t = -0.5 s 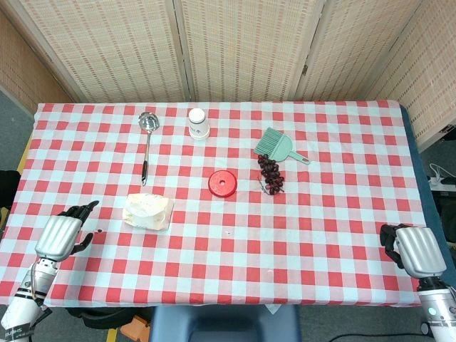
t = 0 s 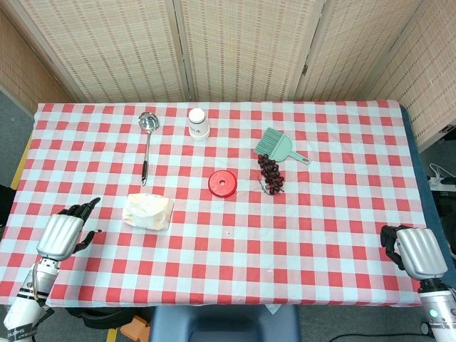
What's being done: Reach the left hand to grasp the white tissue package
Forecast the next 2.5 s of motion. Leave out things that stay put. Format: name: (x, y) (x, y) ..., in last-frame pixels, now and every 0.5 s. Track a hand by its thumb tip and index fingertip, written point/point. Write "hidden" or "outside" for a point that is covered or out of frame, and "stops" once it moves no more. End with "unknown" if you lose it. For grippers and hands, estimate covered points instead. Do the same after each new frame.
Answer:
white tissue sheet: (147, 207) (147, 207) (147, 207) (147, 207) (145, 203) (146, 193)
left hand: (93, 232)/(100, 198) (115, 224)/(123, 192) (130, 223)/(136, 205) (144, 217)/(147, 205) (135, 208)/(135, 203) (136, 181)/(135, 175)

